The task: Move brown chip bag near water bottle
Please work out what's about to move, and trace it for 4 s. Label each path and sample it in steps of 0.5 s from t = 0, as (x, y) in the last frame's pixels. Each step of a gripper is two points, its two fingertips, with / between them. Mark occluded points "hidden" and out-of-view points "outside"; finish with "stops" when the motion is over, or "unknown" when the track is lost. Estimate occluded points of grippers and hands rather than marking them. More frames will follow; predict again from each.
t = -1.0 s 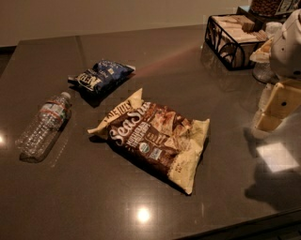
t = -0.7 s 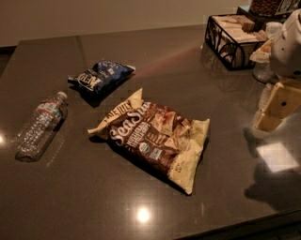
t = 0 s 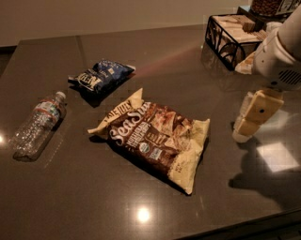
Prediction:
brown chip bag: (155, 138) (155, 138) (155, 138) (152, 137) (142, 133) (128, 131) (114, 131) (102, 133) (95, 135)
robot gripper: (239, 139)/(237, 69) (218, 150)/(216, 87) (197, 161)/(195, 105) (179, 165)/(178, 118) (166, 156)/(167, 122) (153, 144)/(154, 128) (140, 139)/(141, 129) (129, 138)/(130, 129) (121, 142)/(122, 132)

